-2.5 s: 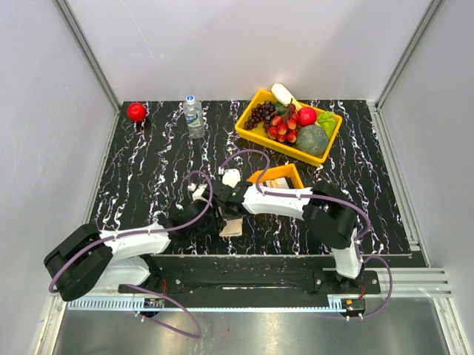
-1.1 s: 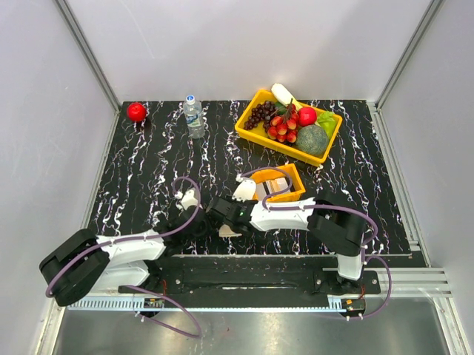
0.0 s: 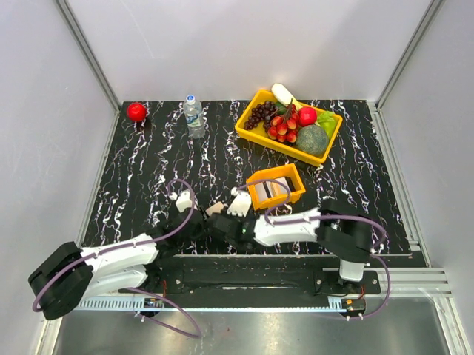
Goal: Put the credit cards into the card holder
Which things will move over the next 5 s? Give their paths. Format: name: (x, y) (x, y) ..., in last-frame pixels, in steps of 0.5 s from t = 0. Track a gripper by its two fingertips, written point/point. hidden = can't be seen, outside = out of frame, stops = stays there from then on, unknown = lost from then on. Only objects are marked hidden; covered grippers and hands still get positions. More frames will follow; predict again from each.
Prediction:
robot's left gripper: (210, 225)/(216, 223) (193, 210)/(206, 204) (215, 203)/(219, 202) (206, 195)/(216, 193) (194, 209)/(204, 205) (194, 209)/(204, 205) (195, 208)/(205, 205) (196, 209)/(205, 205) (197, 209)/(206, 206) stops
robot's right gripper: (220, 227)/(224, 227) (242, 205)/(252, 205) (241, 224)/(244, 223) (240, 214)/(249, 212) (230, 208)/(239, 206) (228, 214)/(235, 212) (227, 214)/(234, 211) (231, 213)/(233, 212) stops

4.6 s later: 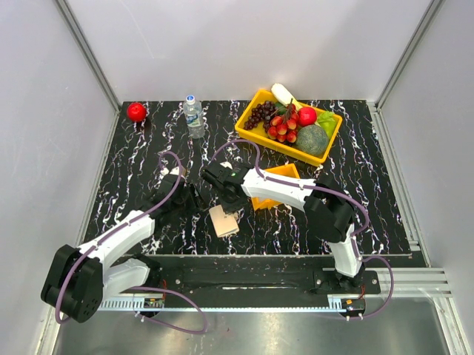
robot's left gripper: (199, 209)/(207, 206) (201, 209)/(207, 207) (207, 216)/(212, 214) (210, 223)/(215, 222) stops
robot's right gripper: (230, 212)/(232, 211) (231, 211)/(231, 211) (228, 216)/(228, 216) (228, 216)/(228, 216) stops

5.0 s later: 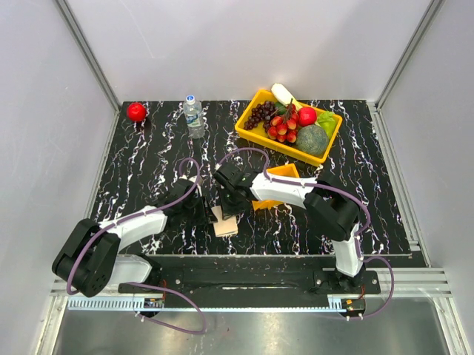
robot's left gripper: (213, 221)/(216, 220) (213, 220)/(216, 219) (210, 218)/(216, 216) (202, 215)/(208, 213) (200, 215)/(206, 213) (199, 214)/(206, 212) (201, 213)/(206, 211) (208, 216)/(213, 215) (213, 221)/(217, 220) stops
robot's right gripper: (225, 218)/(225, 218) (225, 218)/(225, 218) (223, 206)/(231, 205) (223, 214)/(230, 212) (230, 214)/(235, 213) (231, 211)/(232, 211) (234, 212)/(234, 212) (230, 210)/(230, 210) stops

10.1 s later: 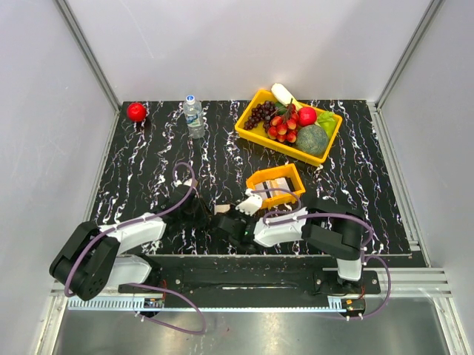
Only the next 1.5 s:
robot's left gripper: (216, 220)/(216, 219) (214, 219)/(214, 218) (210, 220)/(212, 219) (192, 205)/(214, 198)
robot's right gripper: (227, 217)/(227, 217) (217, 214)/(217, 214) (225, 221)/(225, 221) (251, 206)/(271, 213)

